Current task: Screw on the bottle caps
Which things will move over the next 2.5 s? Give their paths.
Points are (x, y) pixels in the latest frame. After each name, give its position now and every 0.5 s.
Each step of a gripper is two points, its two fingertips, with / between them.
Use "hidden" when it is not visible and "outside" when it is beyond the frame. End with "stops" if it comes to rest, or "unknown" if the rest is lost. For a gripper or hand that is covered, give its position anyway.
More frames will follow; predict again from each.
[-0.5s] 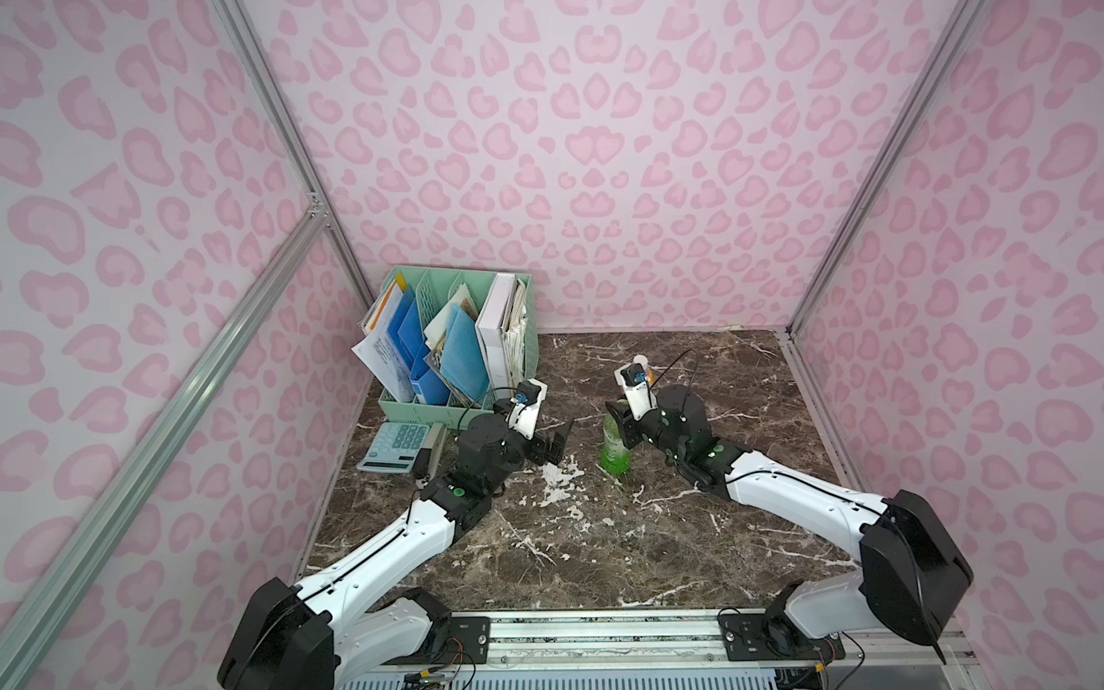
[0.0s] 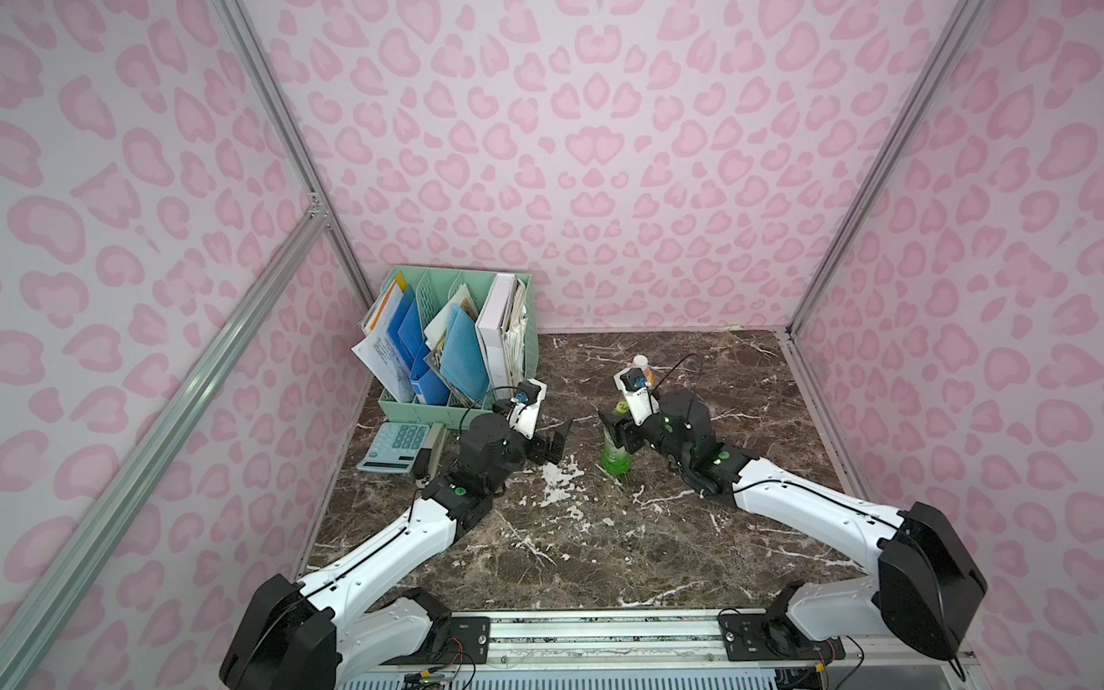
robot's left gripper: (528, 398)/(571, 419) (447, 406)/(495, 404) (423, 437)/(467, 433) (430, 425)/(472, 423) (432, 426)/(473, 424) unknown
robot's right gripper: (599, 412)/(625, 394) (703, 400)/(752, 396) (734, 437)/(780, 442) (737, 416)/(781, 419) (732, 418)/(776, 419) unknown

